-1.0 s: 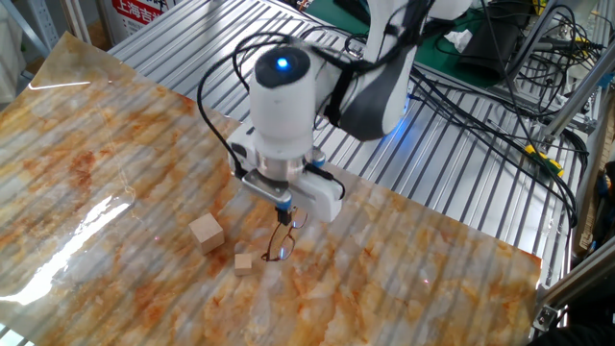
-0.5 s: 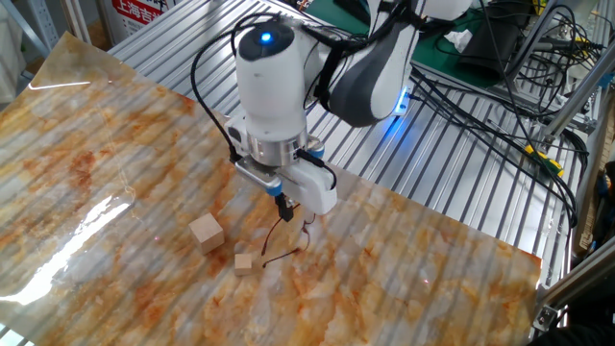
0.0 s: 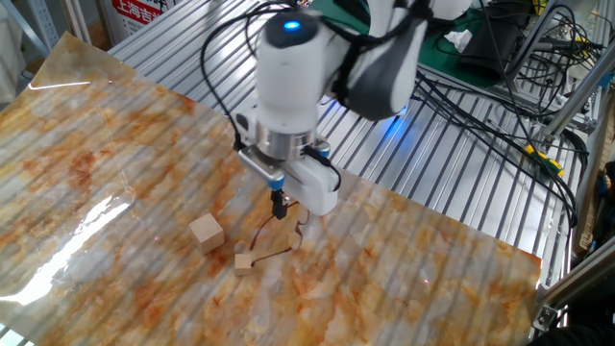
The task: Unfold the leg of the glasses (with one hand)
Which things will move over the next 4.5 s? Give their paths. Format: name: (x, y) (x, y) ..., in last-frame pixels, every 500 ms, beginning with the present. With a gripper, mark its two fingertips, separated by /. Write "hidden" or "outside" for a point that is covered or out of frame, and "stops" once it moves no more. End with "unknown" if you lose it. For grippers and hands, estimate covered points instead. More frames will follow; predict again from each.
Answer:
brown-framed glasses: (283, 233) (284, 233) (285, 234) (286, 235) (287, 236) (303, 237) (309, 237) stops
gripper: (281, 216)/(281, 216) (271, 212)/(271, 212) (271, 211)/(271, 211) (271, 210)/(271, 210) (271, 210)/(271, 210) (271, 210)/(271, 210) (271, 210)/(271, 210) (260, 193)/(286, 227) (262, 192)/(296, 222) (263, 190)/(301, 216)

